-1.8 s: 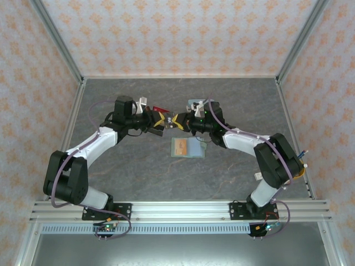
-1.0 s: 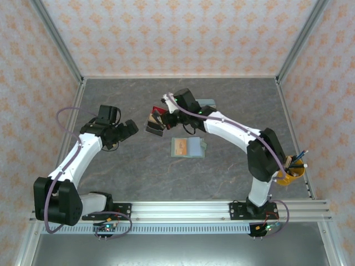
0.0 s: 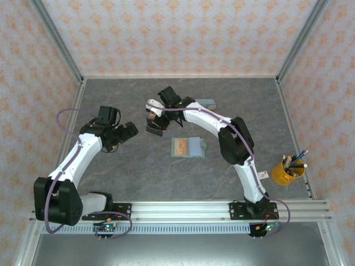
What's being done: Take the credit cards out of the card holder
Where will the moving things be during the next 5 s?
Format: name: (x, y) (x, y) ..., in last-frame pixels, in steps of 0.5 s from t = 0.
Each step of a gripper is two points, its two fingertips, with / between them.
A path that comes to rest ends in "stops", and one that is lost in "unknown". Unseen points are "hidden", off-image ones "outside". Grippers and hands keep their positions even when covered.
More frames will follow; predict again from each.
robot's left gripper: (117, 143)/(134, 133) (119, 143)/(135, 133) (126, 144)/(142, 134) (148, 143)/(163, 137) (169, 140)/(177, 138) (172, 144)/(174, 144) (172, 145)/(173, 145) (172, 145)/(173, 145) (172, 145)/(173, 145) (173, 145)/(173, 145) (177, 145)/(178, 145)
robot's right gripper: (156, 122)/(156, 122) (154, 123)/(157, 119) (177, 126)/(189, 124) (185, 140)/(192, 142) (185, 141)/(189, 143) (186, 143)/(188, 144) (185, 144)/(188, 145) (184, 145)/(186, 146) (186, 145)/(186, 145) stops

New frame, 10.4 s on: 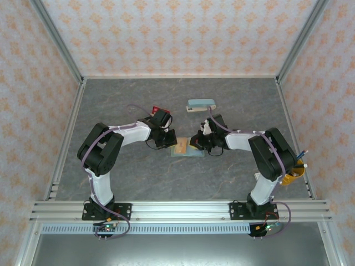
orange credit card: (181, 146) (181, 146) (181, 146) (180, 145) (182, 146) (184, 147) (185, 147) (187, 144) (190, 142) (191, 138) (186, 129)
robot's left gripper: (174, 145)/(175, 145) (174, 145)/(175, 145) (174, 145)/(175, 145) (173, 145)/(174, 145) (170, 147)/(175, 145) (174, 144)/(175, 144) (175, 147)/(176, 146) (176, 146)/(176, 146) (176, 146)/(176, 146) (171, 140)/(178, 138) (169, 127)/(178, 121)
robot's right gripper: (189, 145)/(189, 145) (186, 146)/(187, 148) (185, 146)/(186, 147) (184, 145)/(184, 146) (187, 146)/(187, 146) (189, 148)/(189, 148) (190, 147)/(190, 147) (188, 146)/(190, 147) (189, 146)/(189, 146) (196, 137)/(196, 137) (187, 124)/(187, 124)

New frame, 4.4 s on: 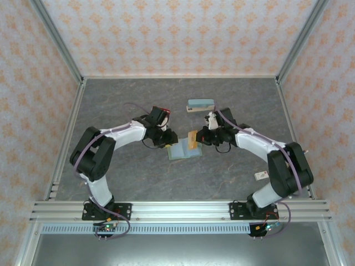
orange credit card: (192, 140) (187, 131) (182, 122) (175, 119) (168, 120) (161, 122) (160, 121) stops
robot's left gripper: (172, 144)/(177, 143) (167, 128)/(176, 122) (175, 120)/(179, 117) (176, 120)/(179, 116) (177, 117)/(177, 117) (159, 120)/(160, 119) (155, 117)/(155, 117) (155, 118)/(156, 117) (156, 118)/(156, 117) (155, 118)/(156, 115) (157, 114)/(160, 111)
robot's right gripper: (195, 140)/(195, 140) (190, 127)/(190, 127) (184, 120)/(184, 120) (182, 119)/(182, 119) (182, 118)/(184, 120) (195, 119)/(206, 125) (197, 122)/(210, 128) (197, 122)/(211, 128) (197, 122)/(211, 128) (197, 123)/(210, 129) (197, 127)/(211, 132)

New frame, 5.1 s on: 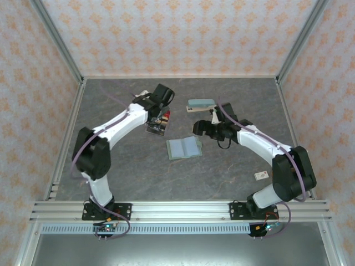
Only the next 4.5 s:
robot's left gripper: (155, 114)/(159, 110) (130, 134)/(143, 124) (126, 138)/(141, 125) (129, 138)/(144, 126) (130, 138)/(145, 126) (120, 133)/(135, 121) (94, 133)/(113, 122) (93, 134)/(113, 128) (104, 126)/(123, 123) (106, 125)/(126, 123)
robot's right gripper: (195, 130)/(209, 134) (172, 146)/(188, 142) (171, 150)/(188, 145) (177, 148)/(186, 146) (177, 145)/(184, 145) (177, 125)/(194, 126) (227, 107)/(248, 113) (252, 127)/(271, 135) (243, 121)/(262, 127) (241, 121)/(260, 126)

